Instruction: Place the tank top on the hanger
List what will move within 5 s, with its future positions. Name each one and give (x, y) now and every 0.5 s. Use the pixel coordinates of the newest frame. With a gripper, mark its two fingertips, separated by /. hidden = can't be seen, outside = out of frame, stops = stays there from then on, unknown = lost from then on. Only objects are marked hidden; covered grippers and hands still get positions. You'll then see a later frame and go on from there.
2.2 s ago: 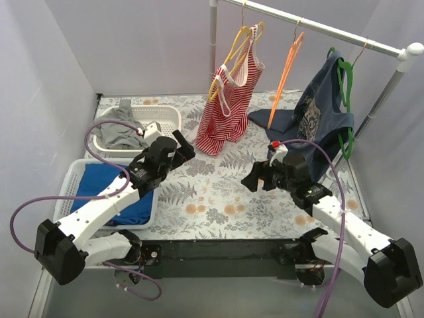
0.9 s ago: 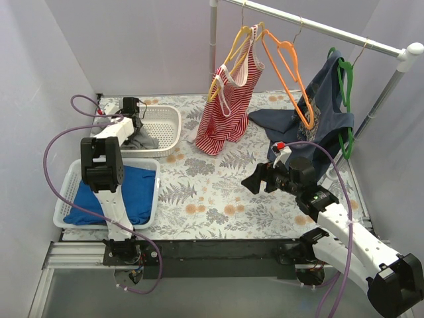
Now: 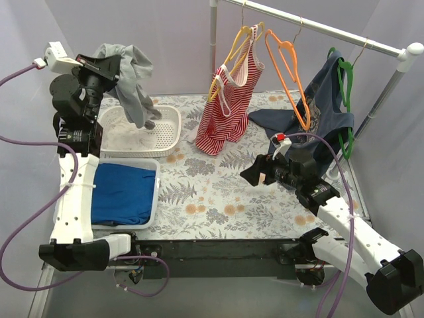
grey tank top: (131, 83) (173, 129) (216, 172) (221, 182) (225, 178) (229, 174) (230, 175) (231, 177) (231, 177) (230, 172) (228, 148)
robot's left gripper: (117, 57)/(118, 56) (184, 88)/(185, 87) (230, 146)/(232, 146) (202, 150)/(220, 146) (173, 154)/(191, 147) (170, 154)/(188, 147) (178, 162)/(191, 157) (191, 182)/(202, 180) (187, 185)/(196, 183) (193, 155)/(194, 155) (172, 62)/(173, 61)
robot's right gripper: (241, 172)/(256, 167) (244, 166)/(260, 160) (249, 179)/(264, 175) (228, 201)/(242, 193) (182, 215)/(193, 201) (185, 212)/(186, 210) (236, 161)/(236, 161) (258, 174)/(258, 174) (256, 176)/(256, 176) (256, 158)/(256, 158) (276, 85)/(276, 85)

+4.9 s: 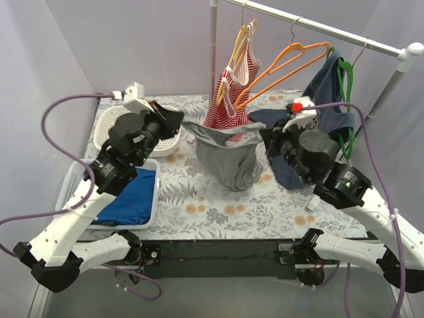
grey tank top: (228, 154) (227, 120) (229, 146) (229, 179) stops
robot's left gripper: (182, 113)/(183, 113) (176, 40)/(177, 40) (185, 92)/(186, 92) (196, 182)/(197, 182) (200, 177)/(201, 176) (198, 168)/(207, 166) (194, 160)/(205, 158) stops
robot's right gripper: (262, 129)/(262, 129) (287, 56)/(287, 56) (270, 115)/(270, 115) (260, 181)/(260, 181) (251, 173)/(262, 173) (251, 178)/(266, 177) (235, 178)/(248, 172) (219, 116)/(236, 106) (259, 74)/(284, 67) (294, 72)/(319, 67) (291, 78)/(306, 76)

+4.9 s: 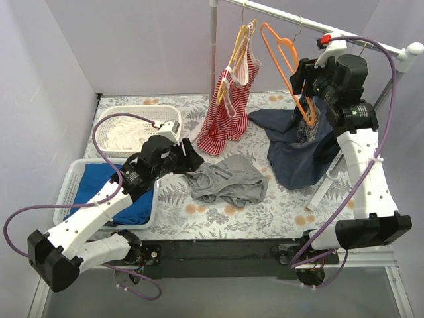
orange hanger: (290, 69) (294, 72) (292, 75) (285, 88) (269, 120) (272, 144) (280, 147) (281, 134) (281, 150) (281, 181) (277, 195)
red-and-white striped tank top: (228, 102) (228, 102) (228, 102) (228, 102) (228, 105) (233, 107) (238, 108) (240, 107) (241, 106) stops
yellow hanger: (237, 57) (237, 57) (238, 57) (237, 57) (236, 60) (247, 65) (257, 67) (258, 67) stops
robot's left gripper: (191, 160)/(203, 159) (191, 160)/(203, 159) (191, 160)/(203, 159) (193, 166)/(204, 165) (191, 186)/(202, 185) (197, 199)/(206, 199) (196, 194)/(205, 193) (196, 192)/(205, 192) (195, 191)/(204, 191) (195, 192)/(204, 193) (196, 196)/(205, 196)
robot's right gripper: (292, 77)/(307, 75) (299, 84)/(300, 84) (299, 81)/(299, 81) (293, 99)/(293, 99) (270, 147)/(270, 147) (281, 171)/(281, 171) (292, 174)/(292, 174) (287, 156)/(287, 156) (305, 162)/(305, 162) (287, 208)/(287, 208) (285, 206)/(285, 206)

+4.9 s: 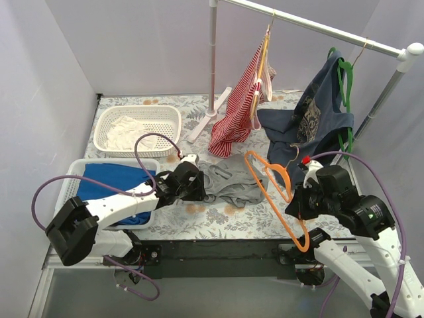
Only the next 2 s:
orange hanger: (279, 195) (270, 196) (264, 199) stops
robot's right gripper: (286, 210)/(286, 210) (282, 210)/(282, 210) (277, 217)/(277, 217) stops

